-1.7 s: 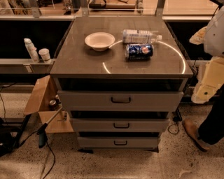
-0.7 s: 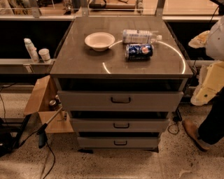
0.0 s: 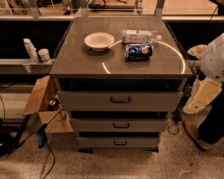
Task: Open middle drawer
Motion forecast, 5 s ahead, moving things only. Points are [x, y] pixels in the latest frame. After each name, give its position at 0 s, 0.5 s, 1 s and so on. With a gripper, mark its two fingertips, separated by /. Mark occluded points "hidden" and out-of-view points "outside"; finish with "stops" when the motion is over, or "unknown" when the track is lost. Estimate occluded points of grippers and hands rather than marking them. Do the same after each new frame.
robot gripper: [188, 52]/[185, 111] [182, 63]/[179, 119] [176, 75]/[173, 127] [171, 85]/[169, 135] [168, 94]/[166, 142] [165, 103]/[164, 150] [164, 107]/[161, 154] [164, 108]/[159, 155] [163, 110]/[157, 157] [163, 116]/[156, 162] [160, 117]/[153, 160]

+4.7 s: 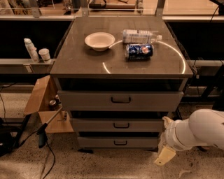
robot gripper: [163, 118]/[156, 163] [159, 116]/[152, 159] [155, 115]/[147, 155] [152, 115]/[144, 152] [151, 117]/[142, 153] [150, 120]/[141, 155] [150, 123]/[141, 156] [147, 125]/[139, 157] [144, 123]/[138, 156] [141, 119]/[138, 152] [140, 113]/[137, 145]

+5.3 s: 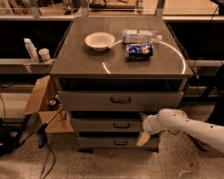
gray drawer with black handle: [120, 123] [120, 123] [120, 123] [120, 123] [120, 124] [120, 124] [120, 125] [120, 127] [120, 128] [120, 132] [120, 134]
robot gripper: [140, 113]/[137, 145] [140, 114]/[137, 146] [140, 114]/[137, 145] [140, 114]/[137, 145] [140, 115]/[137, 146] [140, 117]/[137, 148] [141, 118]/[137, 149] [144, 121]/[139, 153] [145, 123]/[139, 156] [146, 129]/[140, 163] [148, 131]/[141, 167]

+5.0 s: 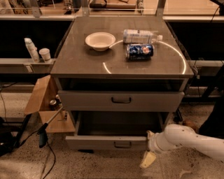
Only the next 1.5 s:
gray drawer with black handle: [120, 134] [120, 135] [120, 139] [120, 142]
robot gripper: [148, 131]/[141, 167] [150, 135]/[145, 171] [154, 145]/[152, 176] [157, 153]/[158, 178]

